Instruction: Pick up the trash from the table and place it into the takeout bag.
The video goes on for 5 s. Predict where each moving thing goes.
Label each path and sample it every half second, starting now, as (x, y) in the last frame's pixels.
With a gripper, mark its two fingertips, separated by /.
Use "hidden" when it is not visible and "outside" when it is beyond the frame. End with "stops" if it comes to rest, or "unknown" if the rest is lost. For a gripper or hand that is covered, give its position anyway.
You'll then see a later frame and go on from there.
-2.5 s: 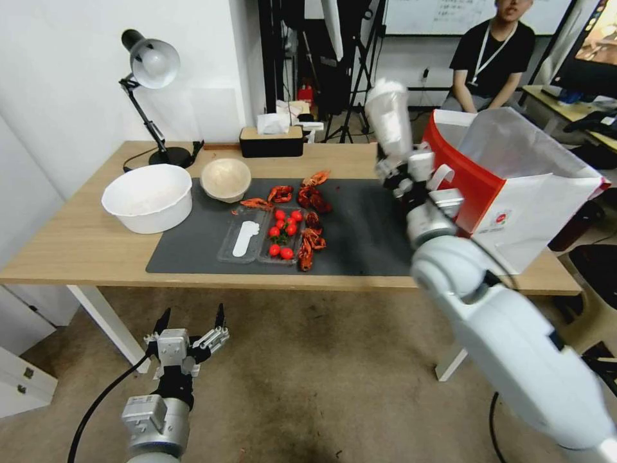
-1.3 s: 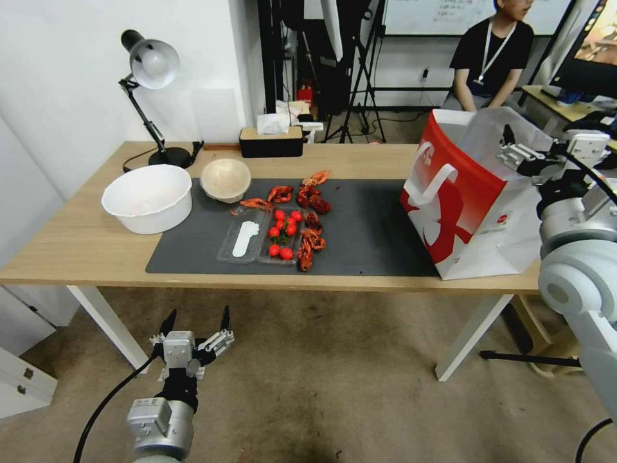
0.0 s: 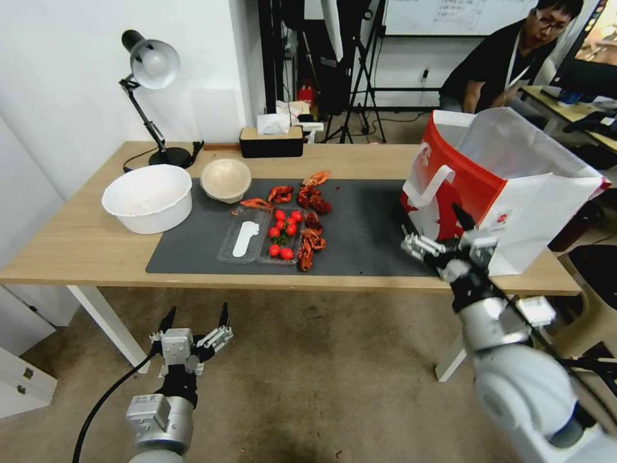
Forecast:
beige paper bowl: (226, 179) (226, 179) (226, 179) (226, 179) (226, 179) (226, 179) (226, 179) (226, 179) (232, 176) (253, 143) (327, 88)
robot's left gripper: (177, 308)/(226, 304) (177, 306)/(226, 302) (176, 306)/(225, 302) (173, 279)/(219, 273) (186, 240)/(212, 219) (227, 202)/(245, 174) (223, 213)/(242, 186) (221, 202)/(236, 180) (225, 193)/(230, 185) (228, 168)/(228, 168) (282, 90)/(282, 90)
robot's right gripper: (455, 201)/(404, 206) (463, 260)/(412, 259) (462, 287)/(411, 284) (457, 287)/(407, 285) (460, 285)/(408, 281) (464, 286)/(411, 282) (470, 289)/(417, 283) (468, 291)/(415, 286) (460, 281)/(408, 284) stops

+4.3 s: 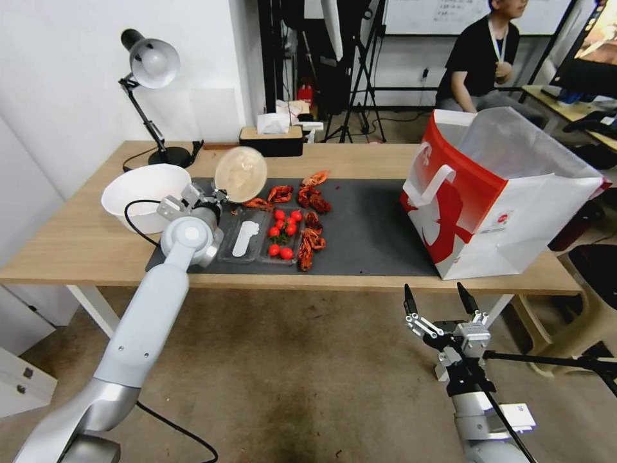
beige paper bowl: (241, 174) (271, 96) (412, 76) (482, 100) (478, 157) (501, 174) (520, 177) stops
robot's left gripper: (225, 189)/(225, 189) (252, 112)/(252, 112) (349, 81)/(349, 81) (440, 82)/(441, 82) (448, 98)/(456, 109) (413, 90)/(442, 122) (350, 126)/(387, 157) (282, 165)/(323, 189) (220, 219)/(265, 229) (188, 268)/(235, 272) (178, 285)/(225, 286)
robot's right gripper: (460, 282)/(408, 284) (461, 283)/(409, 284) (463, 284)/(410, 286) (471, 288)/(418, 289) (471, 290)/(418, 290) (469, 289)/(417, 289) (474, 289)/(421, 289) (469, 289)/(416, 289) (471, 285)/(418, 286) (471, 286)/(419, 287) (450, 291)/(402, 293)

